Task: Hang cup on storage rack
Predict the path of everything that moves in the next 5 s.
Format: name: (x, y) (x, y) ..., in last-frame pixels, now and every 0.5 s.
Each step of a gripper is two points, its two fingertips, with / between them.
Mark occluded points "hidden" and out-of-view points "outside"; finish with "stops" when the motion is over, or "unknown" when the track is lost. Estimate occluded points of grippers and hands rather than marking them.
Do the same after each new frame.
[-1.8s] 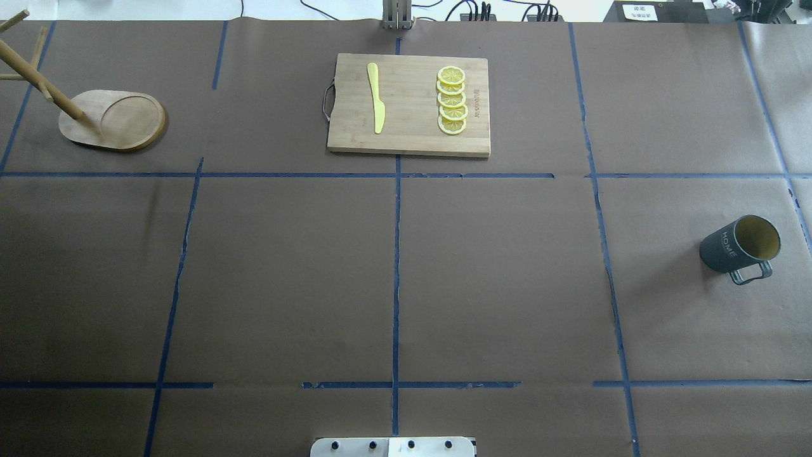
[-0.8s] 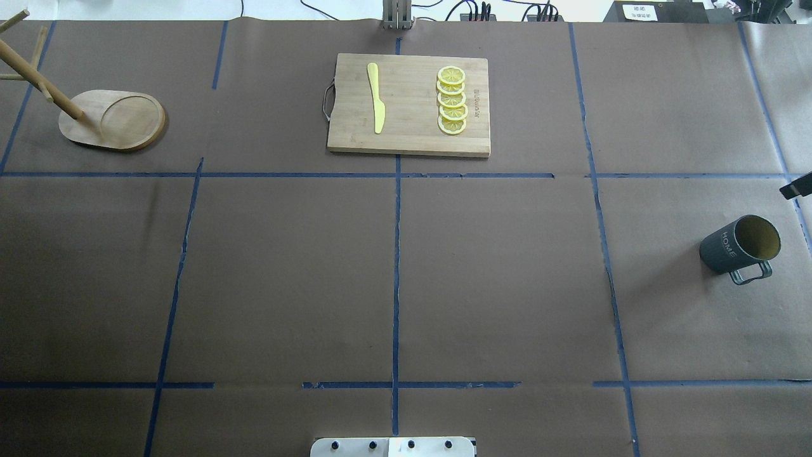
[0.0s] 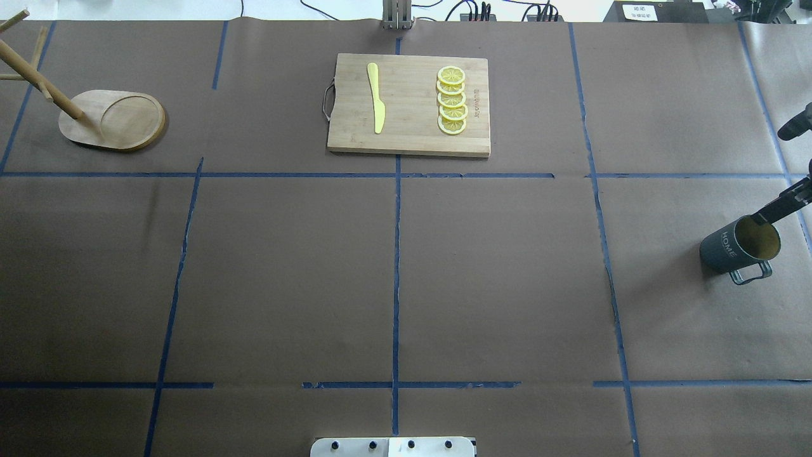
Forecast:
dark teal mug: (740, 246) (740, 246) (728, 240) (690, 223) (653, 205) (591, 198) (501, 210) (429, 229) (392, 247) (398, 254) (400, 255)
robot's right gripper: (746, 234)/(779, 210) (737, 249)/(767, 226) (741, 243)/(751, 236) (736, 233)/(737, 232) (693, 208)/(695, 208) (600, 210)/(603, 211) (513, 225)/(515, 226) (429, 247)/(431, 249) (409, 262)/(411, 263) (406, 257)/(426, 269) (415, 208)/(464, 229)

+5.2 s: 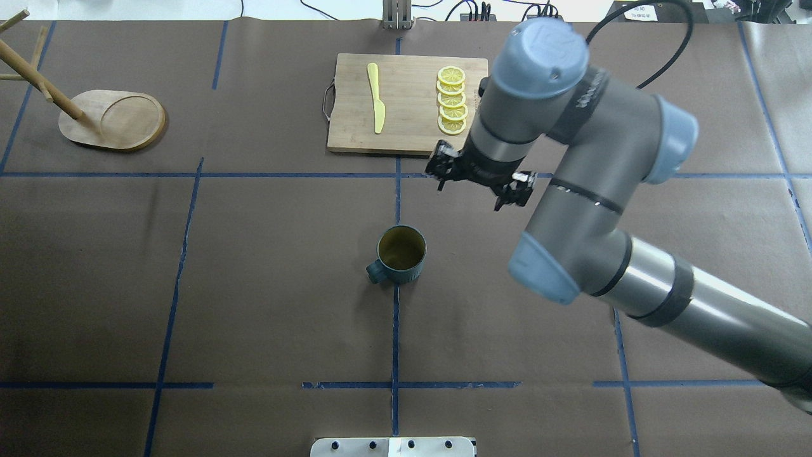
robot's left gripper: outside outside outside (29, 154)/(59, 179) (143, 168)/(168, 197) (246, 193)/(273, 226) (311, 233)/(338, 269) (339, 260)/(366, 296) (356, 258)/(384, 294) (369, 257)/(393, 286) (382, 267)/(388, 275)
robot's right gripper: (440, 190)/(491, 208) (574, 134)/(628, 138) (739, 134)/(790, 123) outside outside stops

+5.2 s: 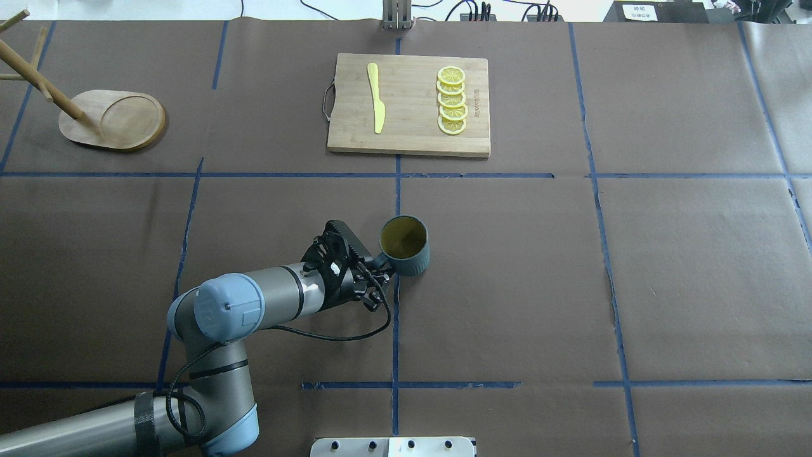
dark teal mug: (403, 246) (370, 204) (337, 161) (294, 120) (230, 65) (169, 22) (121, 16) (72, 13) (57, 13) (45, 14) (35, 24)
robot's left gripper: (382, 267)/(388, 274) (375, 252)/(383, 258) (337, 202)/(345, 201) (275, 132)/(281, 124) (214, 61)/(215, 48) (172, 34)/(170, 19) (92, 12)/outside (51, 13)/outside (36, 12)/outside (31, 14)/(21, 0) (16, 34)/(6, 21)

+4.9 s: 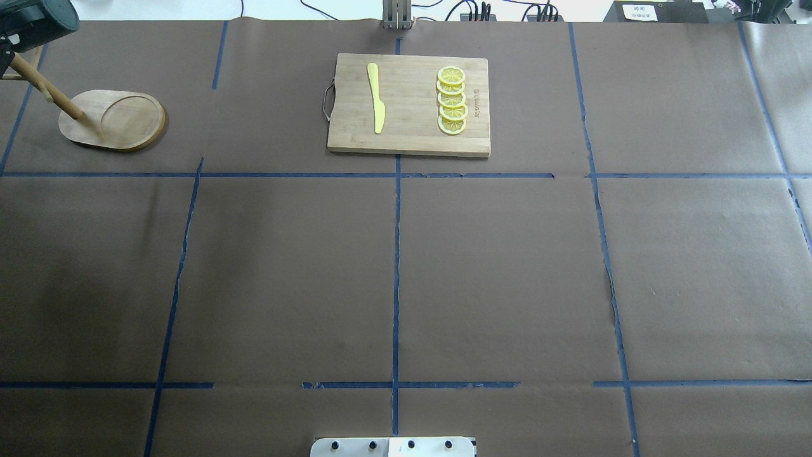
dark teal mug: (41, 18) (31, 30) stops
robot's left gripper: (20, 28)/(10, 15) (13, 44)/(1, 28) (20, 69)/outside (30, 79)/outside outside outside outside outside outside outside outside

